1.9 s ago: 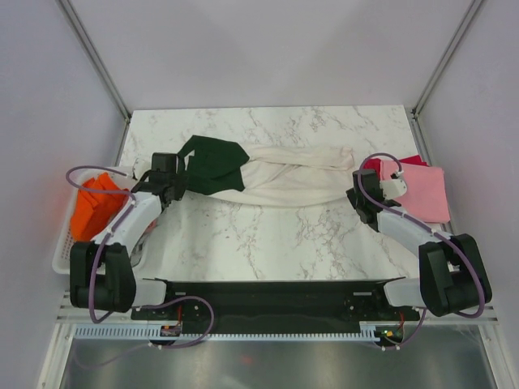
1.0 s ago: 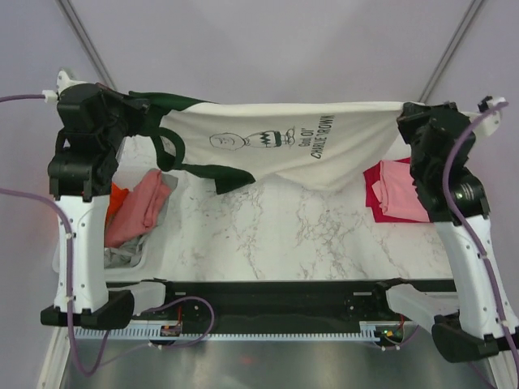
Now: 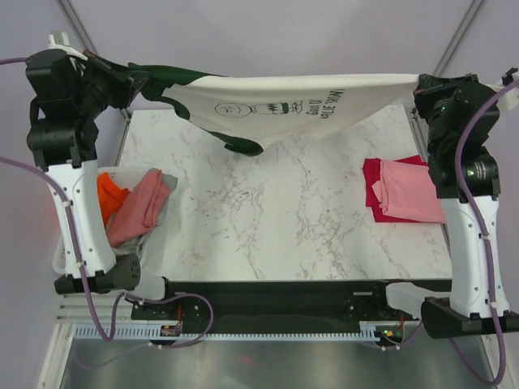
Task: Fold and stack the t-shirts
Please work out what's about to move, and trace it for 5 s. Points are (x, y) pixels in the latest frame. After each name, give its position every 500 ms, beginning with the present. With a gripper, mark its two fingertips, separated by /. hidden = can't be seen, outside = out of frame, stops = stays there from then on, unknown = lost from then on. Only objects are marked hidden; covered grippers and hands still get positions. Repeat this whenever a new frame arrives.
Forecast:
cream t-shirt with green sleeves: (268, 104) (281, 147) (274, 159) (259, 91) (265, 120) (271, 149) (276, 171) stops
robot's left gripper: (148, 71)/(148, 71) (124, 97)/(124, 97) (154, 93)/(154, 93) (148, 25)/(148, 25) (192, 138)/(192, 138) (193, 181)/(193, 181) (193, 211)/(197, 205) (183, 198)/(195, 189) (212, 195)/(228, 189) (202, 193)/(220, 187) (202, 196)/(219, 189)
robot's right gripper: (425, 76)/(425, 76) (490, 101)/(490, 101) (416, 96)/(416, 96) (406, 43)/(406, 43) (361, 141)/(361, 141) (364, 189)/(364, 189) (368, 205)/(375, 217) (367, 195)/(376, 203) (344, 167)/(354, 170) (340, 163)/(351, 166) (345, 166)/(345, 166)

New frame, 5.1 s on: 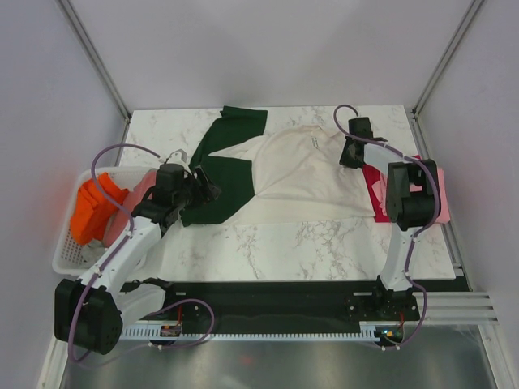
robot's left gripper: (202, 196)/(219, 189) (202, 199)/(219, 192) (214, 197)/(232, 192) (250, 179)/(266, 180) (263, 188)/(278, 191) (261, 194)/(275, 198) (250, 190)/(265, 191) (225, 191)/(241, 188) (210, 197)/(224, 191) stops
robot's right gripper: (346, 165)/(346, 165) (351, 157)/(357, 159) (336, 177)/(350, 181) (324, 215)/(335, 217) (330, 210)/(343, 213) (353, 187)/(364, 192) (359, 195)/(364, 198) (365, 188)/(365, 188) (368, 194)/(368, 194) (362, 201)/(370, 205) (359, 214)/(368, 218)

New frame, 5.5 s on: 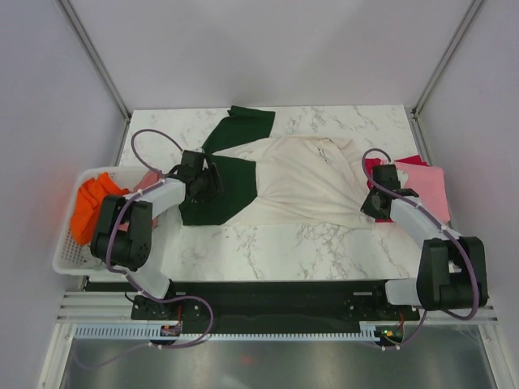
robot's left gripper: (210, 197)/(225, 191) (214, 195)/(232, 190) (203, 164)/(224, 158) (206, 154)/(220, 150) (215, 159)/(215, 159) (206, 146)/(206, 146) (206, 155)/(206, 155) (203, 152)/(203, 152) (190, 146)/(190, 146) (162, 138)/(162, 138) (189, 176)/(189, 176)
robot's right gripper: (368, 213)/(368, 213) (370, 210)/(370, 210) (368, 211)/(368, 211) (367, 211)/(367, 211) (367, 211)/(367, 211) (364, 211)/(368, 213) (369, 216)/(374, 219) (370, 216)/(370, 216) (375, 201)/(375, 201) (373, 183)/(373, 183) (362, 220)/(362, 220)

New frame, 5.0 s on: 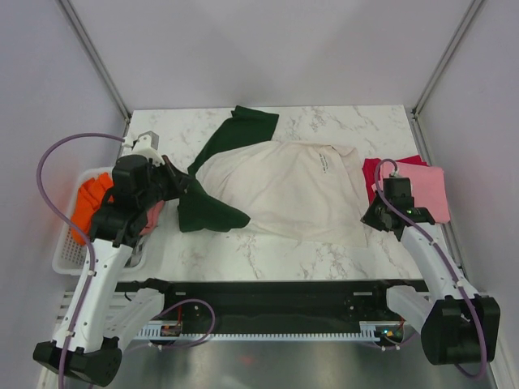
cream t-shirt with green sleeves: (276, 183) (276, 183) (276, 183) (275, 181) (272, 176) (270, 170) (259, 155) (252, 160) (237, 212) (274, 166) (257, 85)
robot's left gripper: (190, 177)/(190, 177) (192, 174)/(192, 174) (194, 175)/(194, 175) (194, 175)/(194, 175) (195, 178)/(195, 178) (190, 165)/(190, 165) (151, 101)/(151, 101) (95, 83)/(95, 83) outside (186, 43)/(186, 43) outside
robot's right gripper: (362, 220)/(362, 220) (361, 218)/(367, 221) (359, 221)/(366, 225) (359, 222)/(359, 222) (359, 215)/(359, 215) (362, 188)/(362, 188) (386, 135)/(386, 135) (426, 119)/(426, 119) (479, 123)/(479, 123) (400, 81)/(400, 81) (413, 5)/(413, 5)

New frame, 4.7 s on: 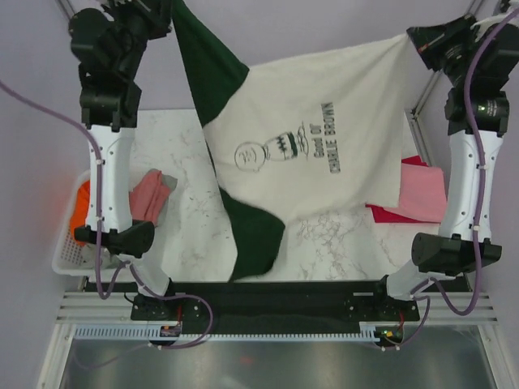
cream t-shirt with green sleeves: (292, 134) (240, 60) (251, 113) (262, 160) (266, 176) (266, 178) (266, 174) (266, 171) stops
robot's left gripper: outside outside (188, 128)/(188, 128) (179, 162)/(179, 162) (192, 191)/(192, 191) (193, 176)/(193, 176) (193, 156)/(193, 156) (195, 136)/(195, 136) (205, 120)/(205, 120) (203, 126)/(220, 116) (181, 149)/(194, 132)
robot's right gripper: (412, 31)/(412, 31) (382, 56)/(382, 56) (354, 154)/(354, 154) (365, 190)/(365, 190) (371, 213)/(371, 213) (371, 212)/(371, 212) (369, 197)/(369, 197) (368, 180)/(368, 180) (365, 179)/(365, 179) (364, 172)/(370, 180) (364, 179)/(377, 192)

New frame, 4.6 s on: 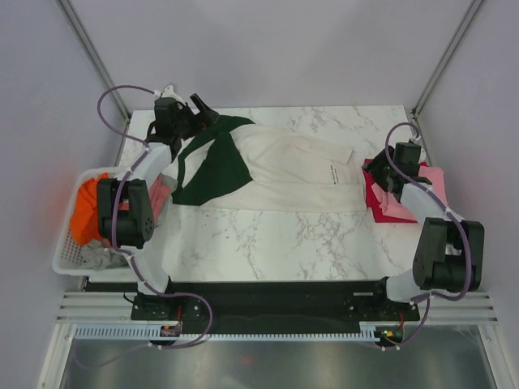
robot's left gripper: (200, 126)/(217, 114) (186, 164)/(199, 147) (191, 203)/(203, 186) (188, 212)/(198, 193) (191, 211)/(199, 196) (202, 215)/(214, 201) (199, 215)/(208, 201) (194, 210)/(200, 199) (195, 200)/(195, 200) (186, 177)/(186, 177) (148, 121)/(148, 121)
robot's right gripper: (364, 167)/(375, 178) (364, 189)/(375, 202) (362, 206)/(369, 218) (354, 204)/(358, 214) (360, 208)/(360, 208) (361, 209)/(361, 209) (359, 210)/(359, 210) (359, 209)/(359, 209) (359, 207)/(359, 207) (367, 177)/(367, 177) (404, 129)/(404, 129)

